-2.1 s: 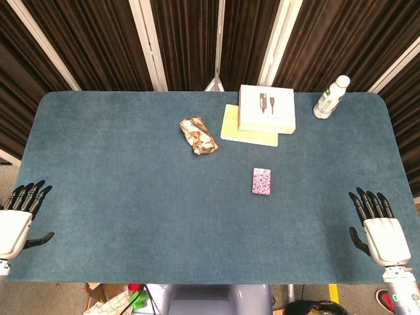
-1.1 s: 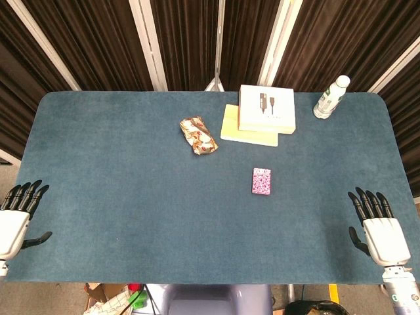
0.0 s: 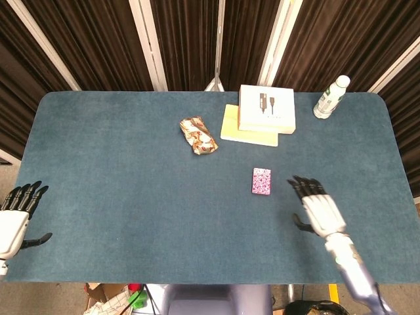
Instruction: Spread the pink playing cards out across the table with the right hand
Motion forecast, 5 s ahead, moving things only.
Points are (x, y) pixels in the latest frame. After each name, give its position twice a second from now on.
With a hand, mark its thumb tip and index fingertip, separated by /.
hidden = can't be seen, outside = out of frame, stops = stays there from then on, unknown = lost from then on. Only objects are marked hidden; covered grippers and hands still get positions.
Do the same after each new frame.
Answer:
pink playing cards: (261, 181) (261, 181) hidden (261, 181) (261, 181) (261, 181) (261, 180) (274, 174) (297, 175) (298, 177) (298, 173)
right robot hand: (294, 214)/(287, 180) (255, 213)/(251, 171) (243, 196)/(238, 157) (254, 197)/(251, 160) (258, 195)/(256, 162) (261, 194)/(262, 164) (264, 194)/(265, 164) (276, 189)/(278, 158) (298, 190)/(303, 160) (301, 194)/(306, 163) (297, 195)/(300, 163)

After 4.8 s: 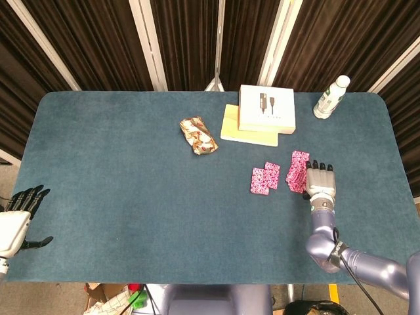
pink playing cards: (260, 181) (260, 181) (260, 181) (260, 181) (260, 181) (260, 181) (259, 182) (258, 182) (248, 191) (229, 204) (226, 204)
right robot hand: (304, 194)/(308, 162) (287, 198)/(288, 163) (271, 199)/(268, 164) (263, 199)/(259, 165) (264, 198)/(262, 166) (261, 197)/(260, 167) (261, 197)/(259, 167) (261, 197)/(260, 166) (252, 206)/(248, 175) (233, 219)/(227, 189) (234, 224)/(224, 187)

